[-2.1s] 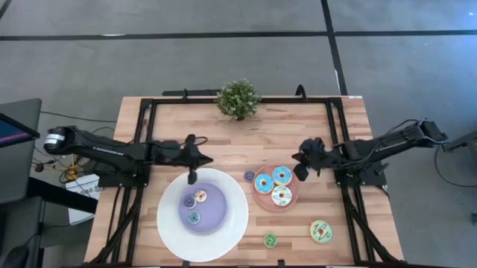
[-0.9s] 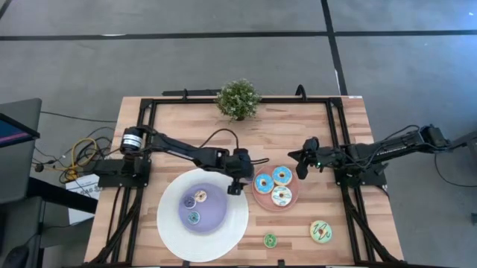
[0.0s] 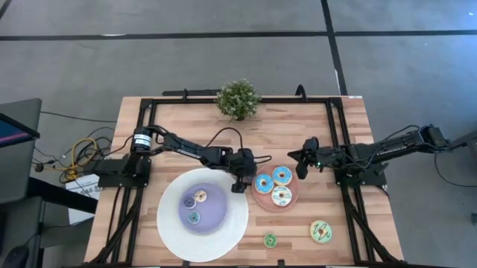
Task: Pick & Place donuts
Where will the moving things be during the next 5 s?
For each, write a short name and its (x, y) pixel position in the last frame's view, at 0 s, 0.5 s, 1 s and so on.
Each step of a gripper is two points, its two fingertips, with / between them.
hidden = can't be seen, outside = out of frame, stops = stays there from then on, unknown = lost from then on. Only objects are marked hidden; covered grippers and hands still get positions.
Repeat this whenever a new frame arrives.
small purple donut: (250, 176) (250, 176) (249, 176) (248, 174) (248, 173) (248, 173) (247, 173) (247, 173) (247, 171) (243, 165) hidden
robot's left gripper: (253, 168)/(250, 184) (252, 169)/(250, 183) (252, 170)/(250, 181) (250, 164)/(248, 176) (249, 164)/(248, 176) (253, 164)/(252, 177) (249, 162)/(248, 178) (249, 163)/(248, 176) (248, 166)/(247, 176) (244, 162)/(244, 171) (215, 177)/(217, 186)

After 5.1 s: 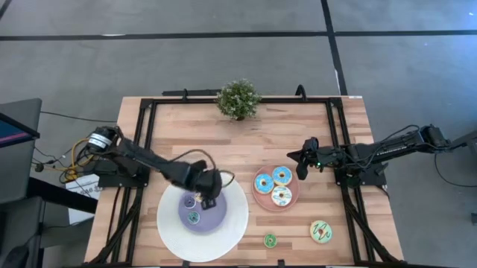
robot's left gripper: (213, 182)/(215, 190) (211, 190)/(212, 199) (212, 189)/(214, 199) (212, 187)/(214, 201) (213, 163)/(218, 177) (224, 166)/(224, 167) (214, 166)/(214, 166) (201, 151)/(201, 151) stops
robot's right gripper: (287, 155)/(287, 155) (287, 154)/(287, 154) (287, 154)/(287, 154) (287, 154)/(287, 154) (287, 155)/(287, 155) (287, 155)/(287, 155) (287, 154)/(287, 154) (287, 159)/(287, 159) (299, 180)/(299, 180) (317, 211)/(317, 211) (324, 223)/(331, 219)

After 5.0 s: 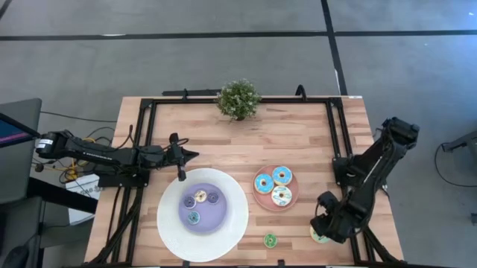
large light green striped donut: (320, 232) hidden hidden (311, 221) (299, 208) (287, 195) (278, 185) stops
robot's right gripper: (324, 223)/(331, 219) (323, 230)/(332, 224) (323, 229)/(328, 225) (314, 222)/(318, 220) (288, 197)/(291, 194) (280, 186)/(283, 183) (279, 185)/(282, 183) (280, 185)/(282, 182) (280, 187)/(285, 182) (281, 187)/(288, 180) (283, 184)/(290, 178)

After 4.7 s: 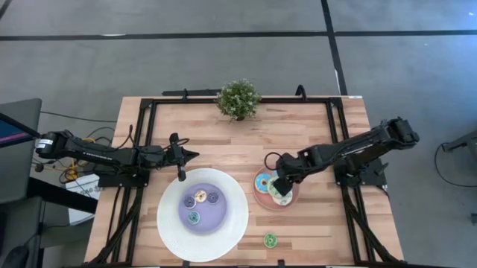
robot's left gripper: (200, 154)/(200, 154) (200, 154)/(200, 154) (200, 158)/(200, 158) (205, 165)/(205, 165) (231, 169)/(231, 169) (254, 177)/(254, 177) (254, 192)/(254, 192) (260, 213)/(260, 213) (272, 236)/(272, 236) (277, 232)/(276, 241) (278, 232)/(273, 250)
robot's right gripper: (281, 186)/(289, 179) (284, 184)/(291, 178) (292, 195)/(299, 187) (289, 183)/(294, 173) (275, 168)/(275, 157) (285, 168)/(285, 158) (294, 167)/(293, 159) (299, 165)/(297, 158) stops

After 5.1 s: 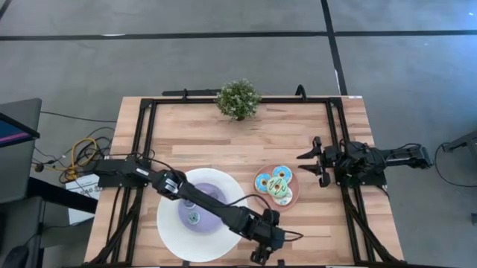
robot's left gripper: (278, 233)/(273, 251) (277, 237)/(272, 255) (274, 239)/(271, 251) (272, 240)/(270, 250) (277, 235)/(276, 245) (255, 206)/(254, 218) (217, 195)/(220, 205) (212, 205)/(215, 214) (210, 204)/(215, 214) (216, 198)/(220, 210) (216, 174)/(216, 174)

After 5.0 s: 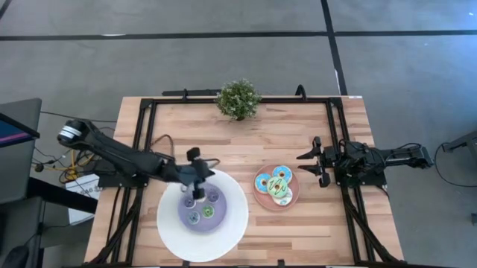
robot's left gripper: (216, 174)/(216, 174) (195, 160)/(195, 160) (187, 154)/(187, 154) stops

